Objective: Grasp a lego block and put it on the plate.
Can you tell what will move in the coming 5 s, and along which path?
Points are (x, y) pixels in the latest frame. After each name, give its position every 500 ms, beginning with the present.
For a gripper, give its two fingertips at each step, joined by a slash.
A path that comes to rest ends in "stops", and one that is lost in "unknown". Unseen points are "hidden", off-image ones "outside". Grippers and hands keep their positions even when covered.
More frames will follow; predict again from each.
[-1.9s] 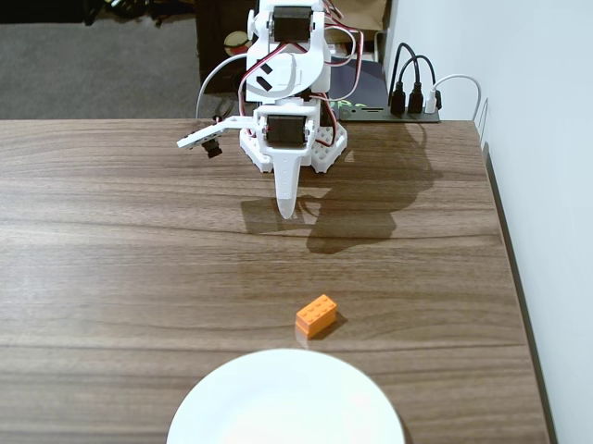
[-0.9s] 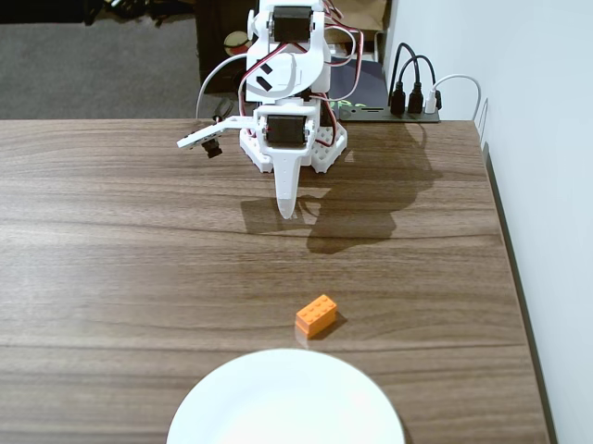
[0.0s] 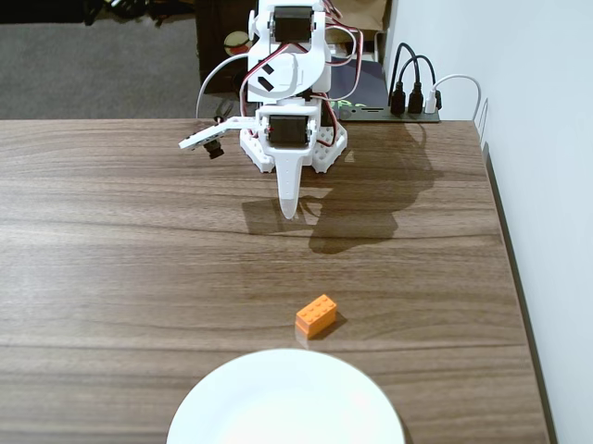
gripper: (289, 218)/(289, 218) (288, 220)/(288, 220) (279, 236)/(279, 236) (281, 252)/(281, 252) (284, 251)/(284, 252) (288, 251)/(288, 251) (288, 257)/(289, 257) (288, 257)/(288, 257) (281, 265)/(281, 265) (289, 272)/(290, 272) (306, 277)/(307, 278)

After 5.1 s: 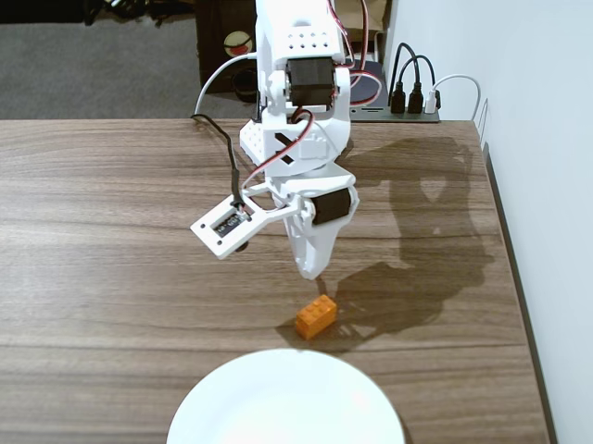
orange lego brick: (316, 312) (316, 312) (316, 312) (314, 311) (311, 308) (311, 308) (309, 308) (308, 307) (313, 302) (315, 292) (313, 283)
gripper: (309, 279)/(310, 279) (320, 285)/(335, 299) (312, 291)/(329, 307) (297, 296)/(315, 312) (295, 299)/(312, 316) (295, 303)/(310, 318) (298, 309)/(309, 319) (299, 311)/(308, 319) (305, 304)/(314, 312) (309, 295)/(318, 303) (309, 287)/(318, 295)

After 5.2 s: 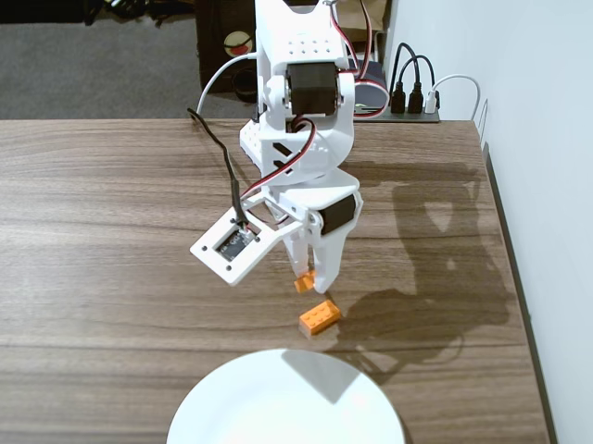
orange lego brick: (312, 279) (302, 307) (296, 355) (291, 376) (290, 379) (280, 397) (272, 409) stops
gripper: (306, 282)/(315, 289) (291, 305)/(301, 311) (287, 369)/(295, 375) (280, 383)/(287, 391) (281, 384)/(288, 392) (282, 385)/(292, 398) (283, 336)/(296, 354) (292, 244)/(292, 244) (282, 216)/(282, 216) (278, 219)/(278, 219) (284, 216)/(284, 216)

